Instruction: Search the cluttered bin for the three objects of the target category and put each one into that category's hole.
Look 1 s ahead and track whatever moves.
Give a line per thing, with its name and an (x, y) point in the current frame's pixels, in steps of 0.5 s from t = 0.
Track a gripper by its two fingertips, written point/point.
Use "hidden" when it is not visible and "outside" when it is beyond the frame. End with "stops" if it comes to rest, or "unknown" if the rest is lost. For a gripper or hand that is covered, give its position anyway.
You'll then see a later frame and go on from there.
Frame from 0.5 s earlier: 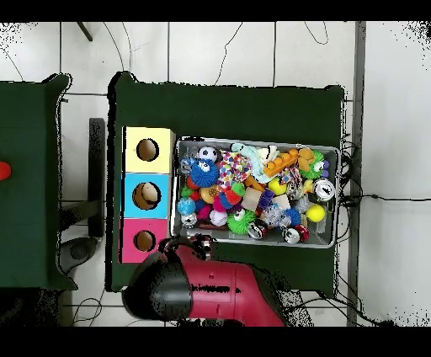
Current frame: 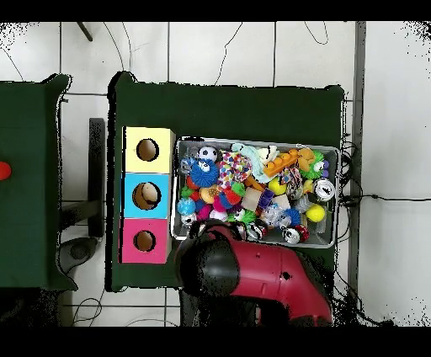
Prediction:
gripper: (218, 221)/(234, 221) (230, 213)/(246, 213) (233, 212)/(248, 210)

